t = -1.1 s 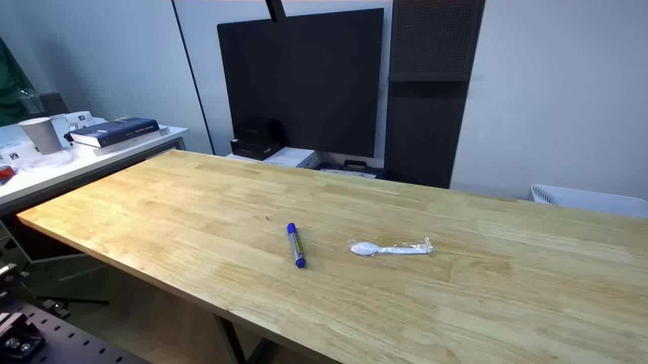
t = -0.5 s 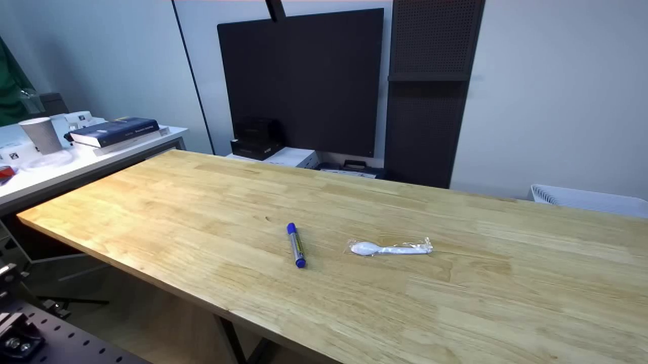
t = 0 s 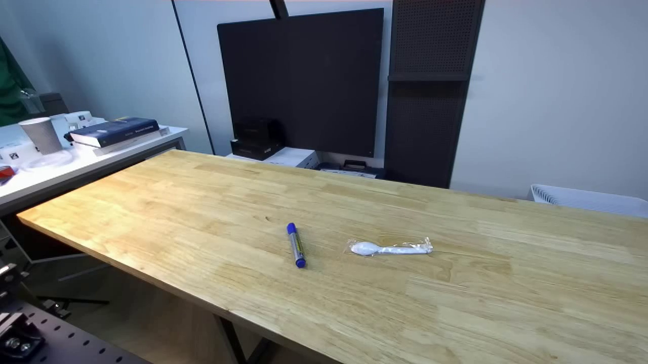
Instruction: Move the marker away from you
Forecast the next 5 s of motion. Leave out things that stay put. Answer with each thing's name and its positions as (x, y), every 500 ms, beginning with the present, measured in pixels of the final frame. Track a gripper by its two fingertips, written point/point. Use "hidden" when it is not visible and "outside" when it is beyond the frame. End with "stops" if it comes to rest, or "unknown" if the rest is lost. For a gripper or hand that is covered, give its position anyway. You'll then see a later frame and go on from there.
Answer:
blue marker: (296, 245) (296, 245) (296, 245) (296, 245) (296, 245) (296, 245) (296, 245) (296, 245) (296, 245) (288, 242) (276, 229)
gripper: outside/(289, 15) (294, 93)/(236, 97) (281, 151)/(225, 157) (308, 139)/(259, 154) (315, 208)/(266, 222) (296, 249)/(247, 258) (306, 228)/(261, 238) (302, 243)/(261, 248) (306, 243)/(279, 245) (298, 239)/(288, 240) (287, 227)/(277, 226)

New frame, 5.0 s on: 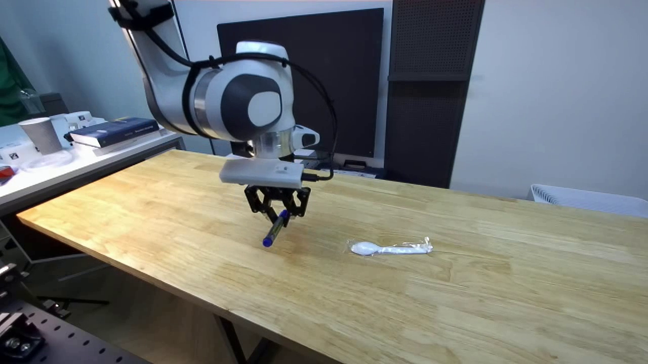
blue marker: (276, 229) (278, 218) (280, 226) (283, 226) (280, 226) (280, 227) (280, 226) (283, 211) (286, 197) (295, 209) (297, 210)
gripper: (287, 227)/(277, 226) (273, 214)/(251, 213) (246, 240)/(239, 239) (275, 218)/(261, 218) (292, 213)/(261, 209) (286, 236)/(252, 231) (287, 238)/(272, 236) (289, 224)/(281, 223) (290, 204)/(283, 203) (300, 215)/(292, 214) (307, 216)/(287, 212)

